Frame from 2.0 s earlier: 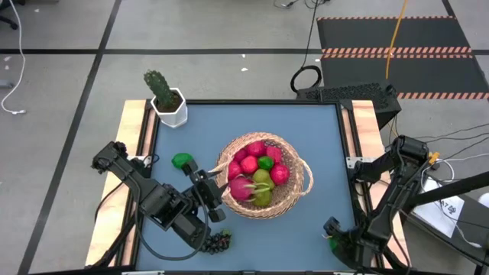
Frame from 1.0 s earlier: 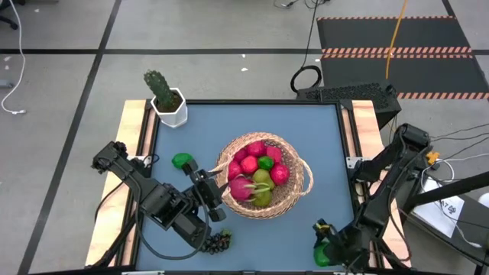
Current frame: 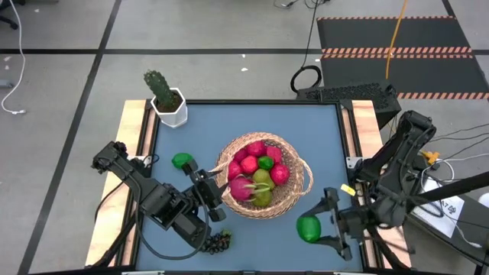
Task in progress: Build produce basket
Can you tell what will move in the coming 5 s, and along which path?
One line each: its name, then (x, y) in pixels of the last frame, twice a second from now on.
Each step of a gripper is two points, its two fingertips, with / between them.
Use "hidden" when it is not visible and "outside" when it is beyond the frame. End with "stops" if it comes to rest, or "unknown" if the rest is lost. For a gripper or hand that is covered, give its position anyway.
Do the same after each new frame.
green lime: (309, 228) (325, 202) (324, 203) (322, 205) (320, 207) (314, 213) stops
robot's right gripper: (308, 242)/(303, 218) (325, 217)/(321, 190) (324, 217)/(320, 191) (320, 219)/(319, 195) (318, 219)/(318, 198) (311, 224)/(313, 209) (311, 224)/(313, 209) (311, 225)/(313, 209) (313, 228)/(311, 206) stops

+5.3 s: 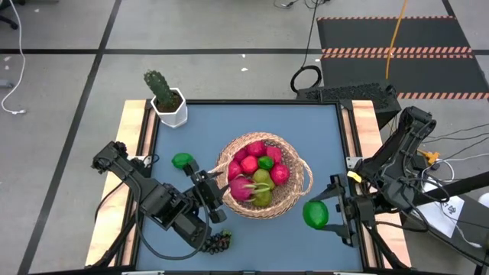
green lime: (316, 214) (309, 192) (293, 181) (276, 181) (260, 180) (252, 180) (252, 172) (251, 161) (249, 167) stops
robot's left gripper: (224, 172)/(230, 183) (224, 172)/(230, 183) (224, 172)/(230, 183) (224, 172)/(230, 183) (224, 173)/(230, 184) (224, 173)/(230, 184) (224, 173)/(230, 184) (222, 171)/(228, 182) (208, 162)/(213, 174) (200, 147)/(205, 159) (185, 133)/(190, 143)
robot's right gripper: (315, 228)/(310, 203) (306, 205)/(306, 181) (288, 192)/(291, 167) (257, 190)/(257, 167) (251, 189)/(250, 169) (250, 187)/(250, 169) (249, 189)/(249, 168) (270, 205)/(266, 180) (306, 215)/(301, 190) (314, 220)/(308, 194) (314, 218)/(308, 194)

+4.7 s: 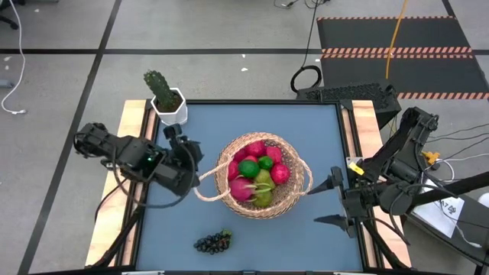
robot's left gripper: (200, 144)/(204, 155) (178, 133)/(184, 143) (176, 153)/(179, 162) (174, 151)/(178, 168) (174, 151)/(179, 169) (176, 151)/(181, 168) (177, 150)/(181, 168) (180, 152)/(184, 170) stops
robot's right gripper: (314, 219)/(308, 194) (311, 214)/(306, 191) (305, 205)/(301, 182) stops

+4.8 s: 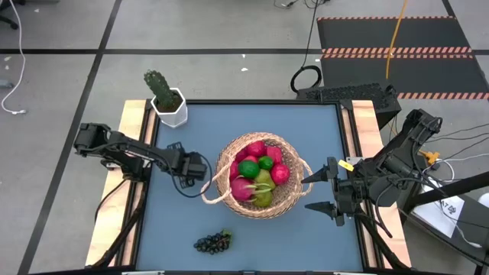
green lime: hidden hidden hidden (197, 137) (209, 151) (223, 167) (229, 169) stops
robot's left gripper: (182, 157)/(186, 170) (180, 152)/(185, 166) (180, 139)/(186, 154) (190, 126)/(198, 143) (210, 136)/(217, 156) (228, 156)/(232, 178) (232, 158)/(237, 180) (233, 158)/(236, 179) stops

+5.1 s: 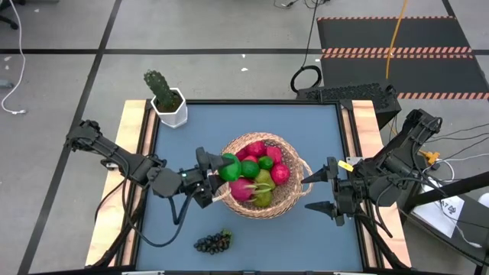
green lime: (229, 167) (229, 167) (229, 167) (229, 167) (229, 168) (229, 169) (229, 170) (229, 170) (229, 170) (238, 168) (242, 168)
robot's left gripper: (235, 162)/(234, 176) (235, 163)/(234, 174) (235, 163)/(234, 175) (235, 162)/(235, 176) (234, 159)/(236, 178) (233, 158)/(237, 180) (232, 159)/(238, 180) (231, 160)/(238, 179) (232, 158)/(238, 180) (243, 159)/(244, 182) (246, 156)/(247, 179)

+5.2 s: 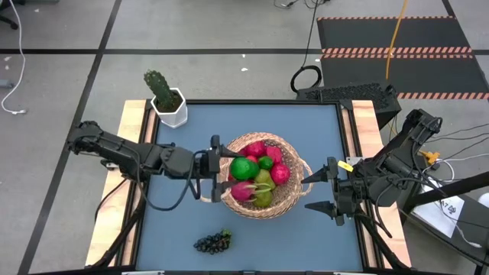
green lime: (241, 168) (253, 162) (270, 168) (274, 174) (275, 179) (276, 183) (278, 188) stops
robot's left gripper: (246, 157)/(247, 179) (256, 149)/(258, 171) (275, 156)/(277, 177) (277, 164)/(278, 183) (278, 170)/(279, 188) (278, 171)/(278, 190) (278, 170)/(278, 192) (265, 170)/(266, 194) (234, 181)/(233, 207) (223, 207)/(221, 235) (226, 220)/(225, 246)

